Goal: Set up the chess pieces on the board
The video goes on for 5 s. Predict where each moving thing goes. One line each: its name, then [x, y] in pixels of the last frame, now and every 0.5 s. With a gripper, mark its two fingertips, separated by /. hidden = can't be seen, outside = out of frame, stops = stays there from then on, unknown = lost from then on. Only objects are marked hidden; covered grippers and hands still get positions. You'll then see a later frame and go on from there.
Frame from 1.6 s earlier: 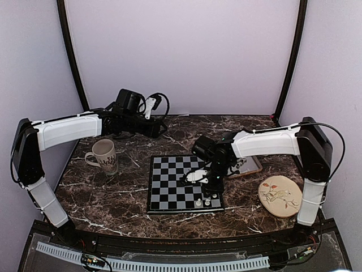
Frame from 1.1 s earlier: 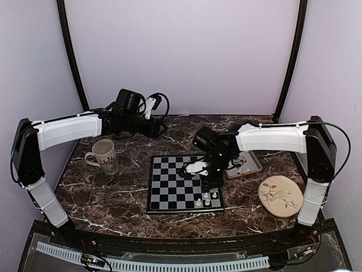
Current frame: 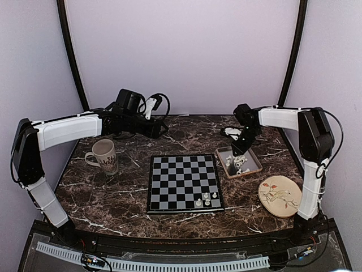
white pawn: [232, 170] hidden hidden hidden hidden hidden hidden [197, 196] stops
robot's right gripper: [234, 155]/[237, 153] [234, 156]/[235, 154] [235, 152]/[236, 151] [229, 148]/[230, 147] [202, 179]/[202, 177] [201, 195]/[200, 193] [199, 198]/[198, 195] [197, 199]/[197, 195] [197, 198]/[196, 194] [204, 175]/[204, 170] [234, 160]/[236, 156]

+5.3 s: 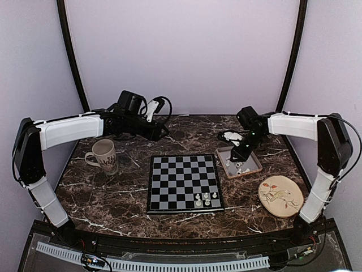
white rook: [228, 163] [228, 163] [227, 163] [227, 163] [227, 164] hidden [232, 159] [224, 188] [221, 202] [218, 202] [217, 202]
robot's left gripper: [160, 129]/[169, 133] [161, 132]/[170, 136] [161, 133]/[170, 137] [161, 134]/[170, 138] [162, 134]/[170, 138] [162, 134]/[171, 138] stops
robot's right gripper: [232, 160]/[234, 157] [228, 160]/[230, 156] [227, 160]/[230, 156] [226, 158]/[229, 154] [227, 163]/[228, 161] [227, 163]/[228, 162] [234, 153]/[235, 152] [227, 191]/[227, 188] [221, 203]/[221, 201] [217, 202]/[217, 199] [216, 202]/[216, 199]

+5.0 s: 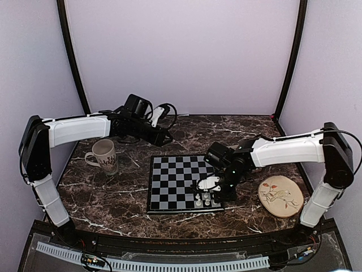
white pawn: hidden hidden hidden hidden hidden hidden [239, 158] [239, 158] [239, 158] [239, 156] [233, 150]
robot's left gripper: [164, 136]/[172, 140] [164, 136]/[173, 140] [165, 137]/[174, 141] [165, 137]/[174, 141] [166, 137]/[174, 142] [166, 137]/[181, 146] [171, 127]/[189, 137] [184, 130]/[196, 136] [185, 132]/[196, 138] [184, 135]/[195, 140] [180, 137]/[191, 143]
robot's right gripper: [216, 202]/[216, 199] [216, 203]/[215, 200] [216, 202]/[216, 200] [218, 203]/[217, 200] [218, 204]/[218, 199] [221, 172]/[221, 165] [241, 146]/[249, 135] [241, 152]/[245, 148] [238, 154]/[241, 151] [239, 154]/[240, 154] [237, 145]/[238, 145]

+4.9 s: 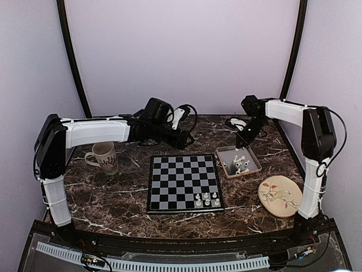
white pawn: [237, 149] [205, 159] [195, 178] [195, 184] [195, 186] [195, 186] [195, 186] [195, 186] [195, 187] [188, 190] [187, 197]
white pawn: [247, 163] [251, 165] [256, 165] hidden hidden hidden [243, 147] stops
robot's left gripper: [182, 136]/[194, 142] [157, 132]/[170, 134] [147, 133]/[161, 135] [154, 140]/[165, 145] [181, 160]/[189, 168] [194, 171]/[201, 179] [194, 180]/[200, 187] [195, 184]/[198, 187] [196, 185]/[197, 186] [187, 188]/[188, 189] [188, 194]/[189, 195]
robot's right gripper: [237, 147]/[238, 146] [208, 154]/[208, 153] [194, 180]/[194, 179] [203, 173]/[204, 168] [239, 166]/[241, 162] [241, 157]/[244, 153] [241, 158]/[244, 155] stops

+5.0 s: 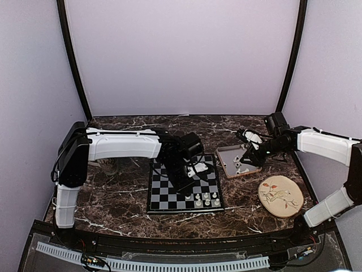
robot's left gripper: [188, 194]/[188, 195] [190, 192]/[190, 193] [189, 193]/[190, 195] [187, 194]/[191, 198] [192, 171]/[198, 180] [193, 165]/[201, 172] [196, 166]/[204, 173] [198, 167]/[206, 173] [197, 167]/[205, 173] [173, 156]/[182, 160] [164, 154]/[173, 158]
robot's right gripper: [241, 161]/[244, 157] [241, 161]/[244, 157] [241, 161]/[244, 157] [241, 161]/[244, 157] [244, 155]/[247, 151] [243, 151]/[245, 150] [244, 151]/[246, 149] [243, 148]/[246, 146] [244, 150]/[245, 149] [233, 154]/[233, 153] [211, 167]/[211, 166]

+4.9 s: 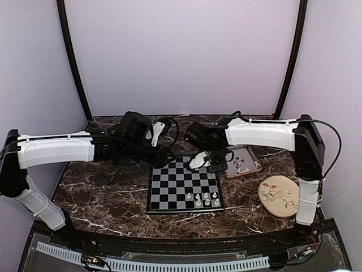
robot's left gripper: [166, 153]/[175, 157] [161, 158]/[170, 162] [158, 164]/[167, 168] [162, 153]/[171, 157] [184, 146]/[193, 151] [208, 164]/[214, 170] [205, 169]/[210, 174] [205, 172]/[207, 175] [206, 172]/[207, 174] [193, 169]/[194, 171] [176, 186]/[178, 188]
robot's right gripper: [217, 165]/[216, 164] [208, 169]/[207, 168] [207, 174]/[204, 170] [205, 169]/[203, 164] [235, 153]/[237, 148] [246, 137]/[250, 133] [245, 139]/[249, 136] [245, 140]/[248, 136] [244, 141]/[248, 137] stops

